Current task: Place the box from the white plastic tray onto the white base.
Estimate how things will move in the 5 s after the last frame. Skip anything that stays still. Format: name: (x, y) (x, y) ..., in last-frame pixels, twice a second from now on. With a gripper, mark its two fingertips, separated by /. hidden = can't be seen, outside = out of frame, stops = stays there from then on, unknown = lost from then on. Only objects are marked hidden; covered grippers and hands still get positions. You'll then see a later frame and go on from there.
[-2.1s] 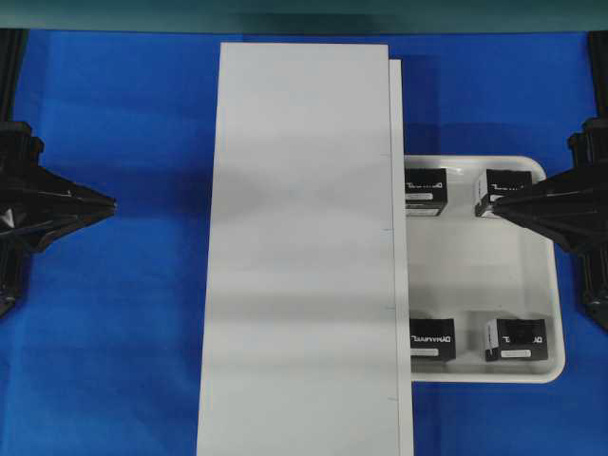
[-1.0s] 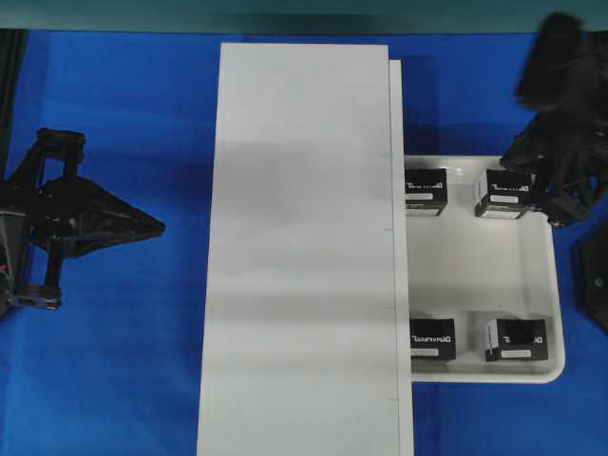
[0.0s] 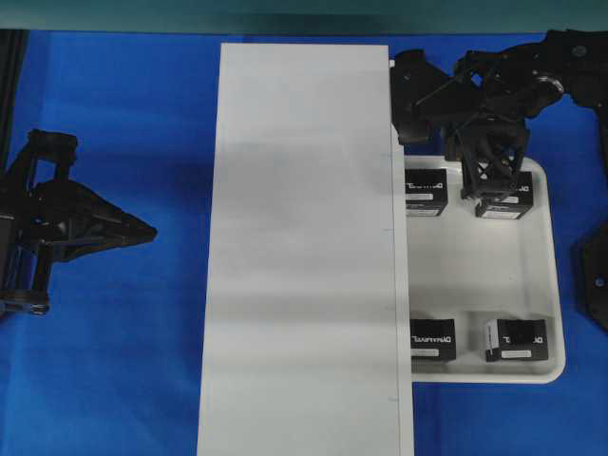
black Dynamixel box: (424, 192) (424, 192) (424, 192) (424, 192) (424, 192) (435, 169) (447, 146) (458, 123) (416, 92) (386, 91) (373, 105)
robot's right gripper: (446, 168)/(444, 151) (441, 205)/(437, 141) (429, 212)/(425, 151) (426, 216)/(423, 157) (415, 223)/(414, 165) (414, 215)/(413, 177) (447, 216)/(445, 180) (454, 151)/(455, 111) (402, 108)/(404, 67) (372, 117)/(373, 78) (361, 129)/(362, 91)

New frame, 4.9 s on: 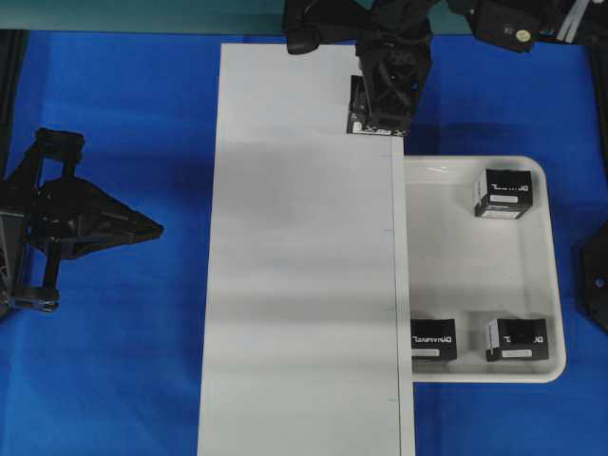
black Dynamixel box: (373, 105) (373, 105) (371, 118) (371, 124) stops
robot's right gripper: (362, 129)/(363, 91) (361, 128)/(363, 91) (359, 141)/(360, 104) (360, 148)/(361, 111) (360, 151)/(359, 114) (358, 156)/(357, 119) (359, 153)/(358, 113) (353, 155)/(354, 95) (354, 154)/(355, 93) (378, 120)/(381, 50) (423, 107)/(430, 34)

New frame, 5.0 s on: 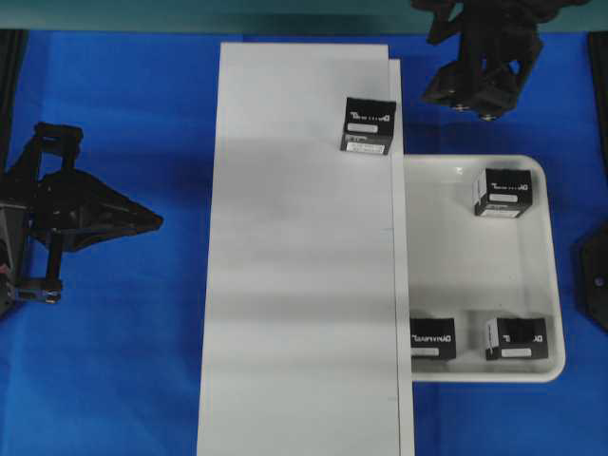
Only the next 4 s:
robot's left gripper: (148, 207)/(148, 207) (148, 208)/(148, 208) (147, 208)/(147, 208) (147, 211)/(147, 211) (147, 211)/(147, 211) (147, 211)/(147, 211) (148, 211)/(148, 211) (147, 211)/(147, 211) (133, 204)/(133, 204)
robot's right gripper: (423, 107)/(430, 34) (463, 121)/(473, 47) (489, 136)/(502, 61) (514, 147)/(529, 68) (515, 164)/(528, 85) (517, 164)/(529, 86) (517, 164)/(530, 86) (516, 166)/(528, 88) (517, 171)/(528, 93)

